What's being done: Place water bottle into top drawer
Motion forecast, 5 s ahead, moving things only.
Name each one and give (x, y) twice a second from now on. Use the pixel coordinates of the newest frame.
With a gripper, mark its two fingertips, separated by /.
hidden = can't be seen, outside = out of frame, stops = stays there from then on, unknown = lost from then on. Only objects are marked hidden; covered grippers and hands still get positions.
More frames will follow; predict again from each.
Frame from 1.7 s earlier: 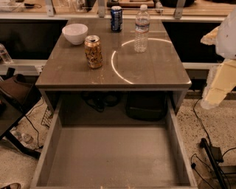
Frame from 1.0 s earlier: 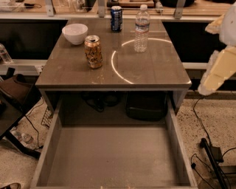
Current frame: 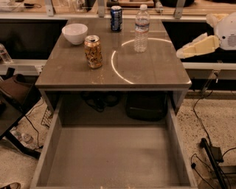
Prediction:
robot gripper: (178, 54)/(208, 18) (175, 49)/(208, 14) (166, 43)/(199, 13) (156, 37)/(188, 14) (149, 36)/(180, 19) (144, 34)/(174, 18) (138, 32)/(167, 17) (133, 30)/(157, 17) (133, 27)/(147, 18) (134, 25)/(143, 19) (133, 25)/(141, 19)

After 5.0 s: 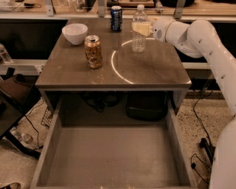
clear plastic water bottle: (139, 30) (143, 25) (151, 26) (164, 34) (182, 43) (192, 48) (190, 51) (177, 74) (156, 103) (135, 124) (127, 127)
robot gripper: (133, 25)/(141, 19) (137, 22)/(145, 15) (144, 24)/(153, 16) (157, 32)/(166, 23) (174, 42)/(184, 31) (184, 48)/(195, 35) (181, 52)/(192, 38) (169, 76)/(178, 61) (149, 106)/(156, 91) (129, 129)/(133, 113) (120, 133)/(124, 116)

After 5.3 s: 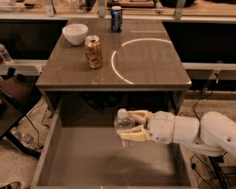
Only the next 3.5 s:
clear plastic water bottle: (125, 128) (109, 130) (98, 133) (94, 135) (89, 136) (86, 138) (84, 139) (83, 141)
robot gripper: (119, 133)/(122, 117) (103, 136)/(105, 120) (92, 137)/(94, 122) (88, 139)/(89, 123) (83, 141)/(85, 125) (80, 143)/(82, 127) (79, 145)/(80, 128) (77, 146)/(78, 129)

